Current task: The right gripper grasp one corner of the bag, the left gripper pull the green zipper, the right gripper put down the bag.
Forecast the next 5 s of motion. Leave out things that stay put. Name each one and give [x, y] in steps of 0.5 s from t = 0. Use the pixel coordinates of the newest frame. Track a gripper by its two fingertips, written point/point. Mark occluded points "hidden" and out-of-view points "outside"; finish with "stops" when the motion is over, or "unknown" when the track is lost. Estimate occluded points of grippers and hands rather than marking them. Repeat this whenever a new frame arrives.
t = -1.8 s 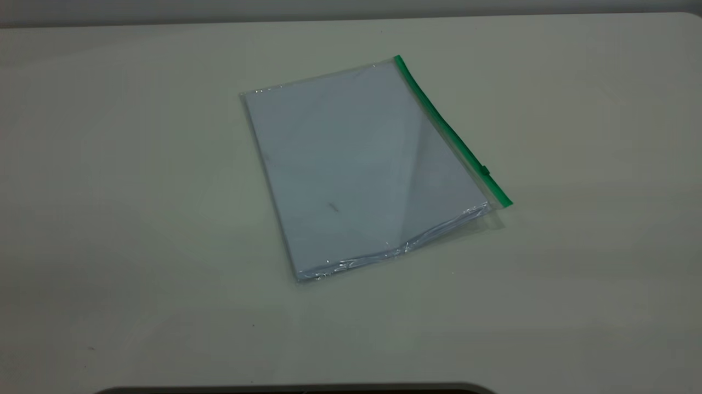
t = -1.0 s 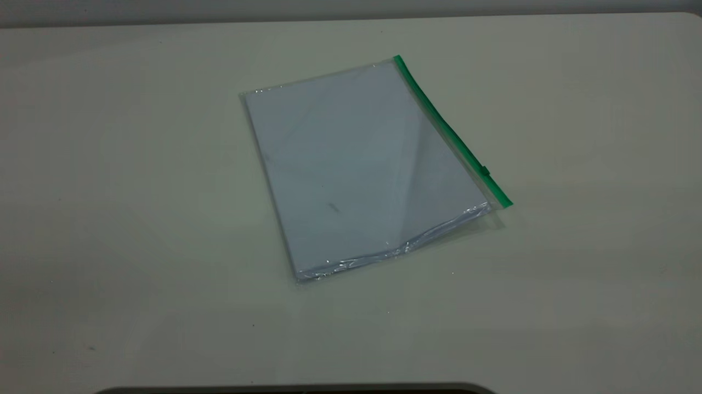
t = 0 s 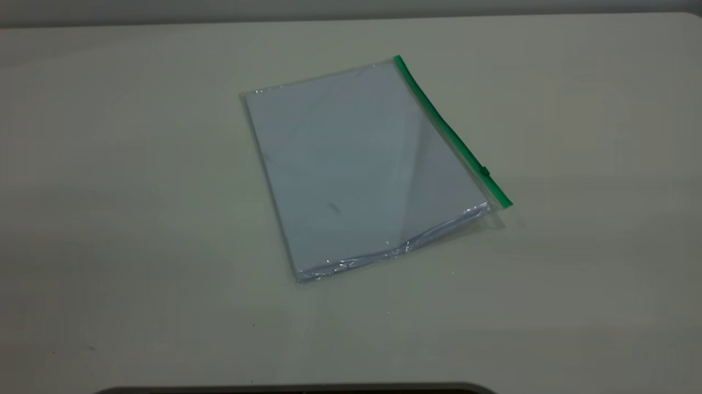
clear document bag with green zipper: [365, 169] [365, 169] [365, 169] [365, 169] [365, 169] [353, 153] [338, 133] [323, 114] [291, 190] [305, 161] [303, 167]
robot's left gripper: outside outside outside outside outside outside outside outside outside outside outside/[306, 1]
robot's right gripper: outside outside [584, 110]/[617, 132] [505, 172]/[528, 194] [481, 192]/[501, 213] [472, 191]/[489, 210] [461, 199]/[465, 203] [426, 101]/[427, 102] [395, 143]/[396, 143] [397, 86]/[398, 87] [396, 94]/[397, 94]

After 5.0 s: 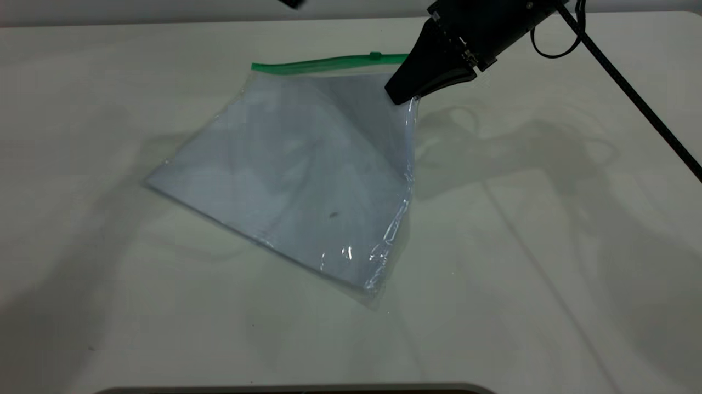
clear document bag with green zipper: [303, 167] [303, 172] [303, 173] [304, 173] [307, 173] [312, 172] [333, 161] [339, 141] [343, 120] [351, 108] [361, 100]
robot's left gripper: outside/[306, 1] [375, 36]/[379, 58] [390, 54]/[394, 76] [393, 57]/[395, 67] [393, 55]/[395, 63] [394, 58]/[394, 60] [393, 51]/[393, 53] [351, 36]/[352, 38] [313, 27]/[314, 30] [268, 36]/[269, 38] [223, 59]/[224, 61]
robot's right gripper: [396, 94]/[397, 94] [397, 97]/[398, 98] [395, 95]/[396, 96] [397, 95]/[398, 96] [408, 90]/[409, 91] [409, 89]/[410, 90] [424, 67]/[425, 67] [415, 33]/[416, 34] outside/[409, 0] outside outside

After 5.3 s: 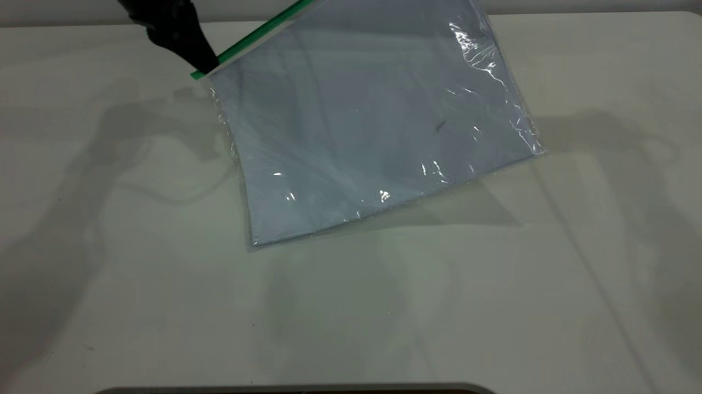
clear document bag with green zipper: [366, 95] [379, 92] [374, 120] [362, 147] [354, 160] stops
robot's left gripper: [204, 64]/[205, 67] [186, 35]/[195, 43] outside outside stops
robot's right gripper: outside outside [426, 4]/[427, 4] [436, 44]/[439, 43] [461, 19]/[482, 9] outside outside outside stops

